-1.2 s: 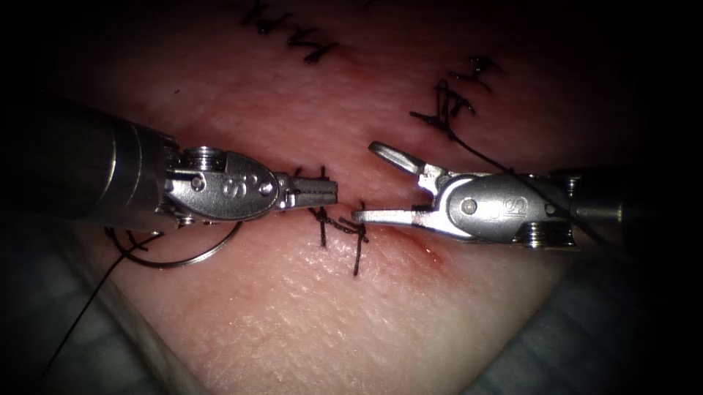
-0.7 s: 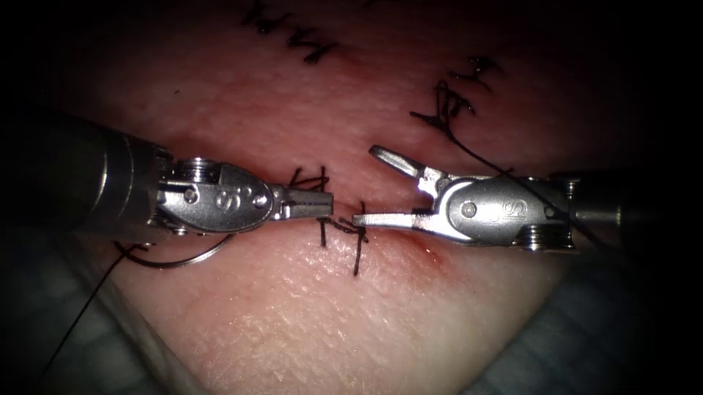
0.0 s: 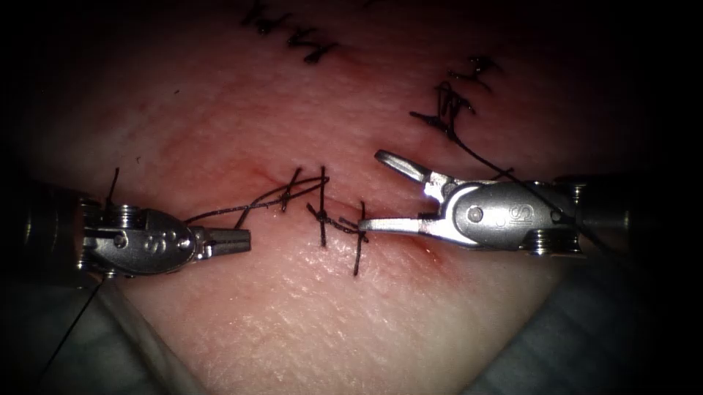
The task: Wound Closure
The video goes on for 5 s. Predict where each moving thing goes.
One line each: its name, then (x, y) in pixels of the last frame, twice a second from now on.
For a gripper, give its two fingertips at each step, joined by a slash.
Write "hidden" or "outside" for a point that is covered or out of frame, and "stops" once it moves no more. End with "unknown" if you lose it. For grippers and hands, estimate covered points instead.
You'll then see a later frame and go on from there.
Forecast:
curved metal suture needle: (196, 252) (196, 252) (196, 252) (196, 254) (196, 254) (198, 248) (207, 230) (234, 211) (261, 191) (288, 171) (304, 174)
long black suture thread: (174, 228) (163, 222) (155, 210) (157, 214) (161, 216) (167, 211) (196, 190) (224, 184) (252, 178) (280, 172) (304, 184)
short black suture tail: (483, 161) (483, 166) (483, 171) (483, 174) (483, 176) (483, 177) (485, 181) (482, 181) (478, 181) (475, 181) (463, 177)
left gripper: (249, 235)/(249, 246) (193, 225)/(201, 269) (169, 220)/(176, 285) (168, 243)/(169, 282) (172, 253)/(171, 285) (178, 258)/(177, 274) (194, 239)/(196, 256) (224, 220)/(226, 237) (254, 200)/(257, 219) (283, 181)/(288, 201) (301, 184)/(305, 204)
right gripper: (377, 155)/(360, 225) (377, 160)/(360, 229) (375, 165)/(359, 235) (373, 169)/(358, 239) (372, 171)/(358, 240) (372, 172)/(359, 241) (382, 185)/(369, 256) (387, 173)/(368, 233) (391, 161)/(367, 210) (395, 148)/(366, 187) (379, 142)/(346, 179)

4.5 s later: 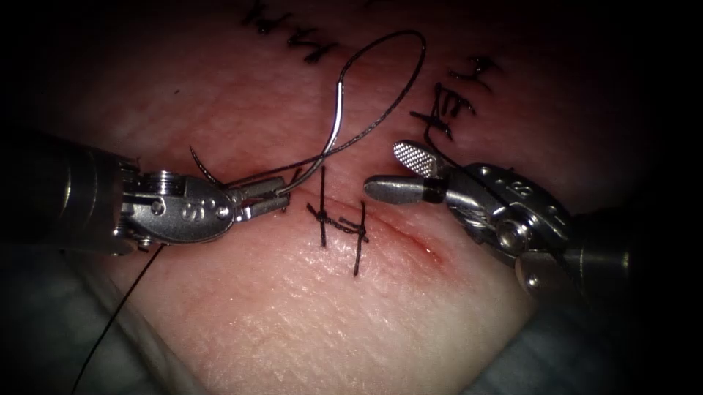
curved metal suture needle: (288, 171) (304, 174) (317, 177) (310, 181) (310, 184) (328, 182) (346, 179) (359, 184) (362, 190) (354, 194) (339, 186)
long black suture thread: (280, 172) (304, 184) (324, 191) (329, 198) (339, 212) (355, 227) (356, 236) (358, 252) (355, 269) (364, 285) (365, 292)
short black suture tail: (475, 181) (463, 177) (455, 172) (451, 172) (450, 172) (458, 166) (469, 158) (475, 157) (471, 158) (453, 150) (440, 136)
left gripper: (283, 181)/(288, 201) (301, 184)/(305, 204) (313, 186)/(317, 206) (313, 188)/(319, 207) (311, 191)/(323, 224) (308, 224)/(326, 278) (296, 251)/(310, 320) (275, 213)/(282, 313) (290, 146)/(290, 276) (314, 113)/(318, 226) (329, 133)/(337, 211)
right gripper: (395, 148)/(366, 187) (379, 142)/(346, 179) (371, 137)/(334, 171) (354, 143)/(331, 165) (349, 144)/(338, 158) (367, 137)/(359, 149) (382, 133)/(375, 145) (396, 135)/(390, 152) (394, 145)/(391, 165) (390, 151)/(388, 174) (383, 142)/(381, 167)

